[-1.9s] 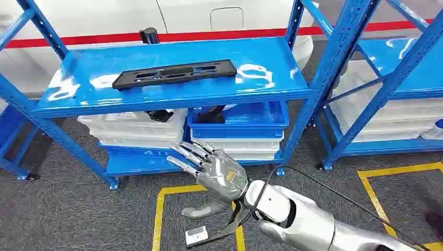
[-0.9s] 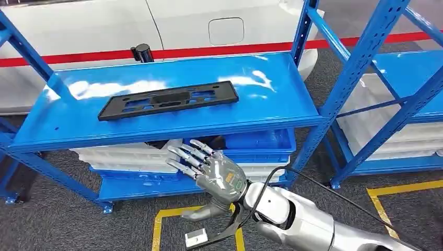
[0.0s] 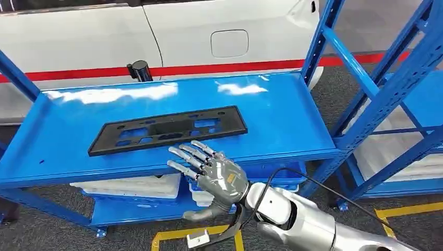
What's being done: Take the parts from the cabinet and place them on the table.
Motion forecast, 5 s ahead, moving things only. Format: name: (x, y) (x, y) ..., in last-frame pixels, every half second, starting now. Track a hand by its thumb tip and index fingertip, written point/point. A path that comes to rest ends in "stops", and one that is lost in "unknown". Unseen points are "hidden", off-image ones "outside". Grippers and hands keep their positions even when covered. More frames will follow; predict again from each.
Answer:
black license plate bracket: (169, 130) (166, 140) (163, 151) (165, 157) (163, 158) (154, 159) (159, 155) (136, 137) (93, 109) (158, 61) (267, 90)
right robot hand: (183, 216)/(167, 162) (182, 214)/(165, 163) (181, 213)/(162, 164) (184, 205)/(161, 164) (189, 187)/(162, 158) (186, 171)/(165, 150) (187, 159)/(176, 143) (181, 146)/(173, 130) (171, 134)/(161, 112) (172, 123)/(184, 104) (206, 190)/(226, 173)

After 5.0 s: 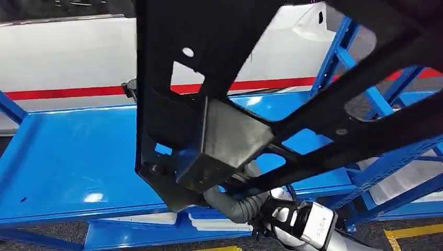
black license plate bracket: (267, 90) (274, 96) (278, 96) (281, 94) (285, 93) (289, 92) (292, 91) (293, 91) (295, 92) (298, 90) (303, 92)
right robot hand: (206, 190)/(226, 173) (211, 194)/(231, 176) (214, 191)/(234, 174) (217, 188)/(236, 172) (219, 187)/(238, 171) (220, 187)/(239, 171) (222, 185)/(241, 168) (223, 185)/(242, 168) (224, 185)/(243, 168) (226, 182)/(245, 166) (230, 184)/(250, 168)

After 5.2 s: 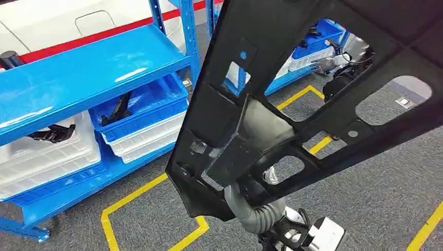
black license plate bracket: (305, 93) (308, 98) (311, 101) (310, 102) (305, 102) (303, 100) (308, 103) (311, 103) stops
right robot hand: (231, 184)/(251, 169) (234, 192)/(256, 175) (236, 196)/(258, 179) (236, 197)/(258, 180) (233, 195)/(255, 178) (232, 192)/(255, 175) (236, 193)/(259, 177) (238, 193)/(261, 177) (240, 193)/(263, 178) stops

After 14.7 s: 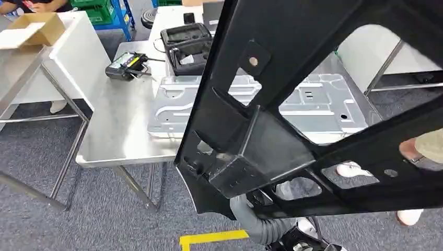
black license plate bracket: (309, 107) (310, 110) (310, 112) (312, 110) (294, 104) (248, 137) (256, 146) (264, 155) (268, 154) (265, 138) (256, 121)
right robot hand: (237, 196)/(262, 182) (238, 199)/(263, 185) (238, 200)/(263, 186) (239, 198)/(264, 184) (230, 190)/(248, 175) (287, 168)/(278, 146) (288, 173)/(287, 141) (288, 177)/(295, 136) (290, 179)/(299, 135) (289, 181)/(301, 137) (289, 184)/(299, 139)

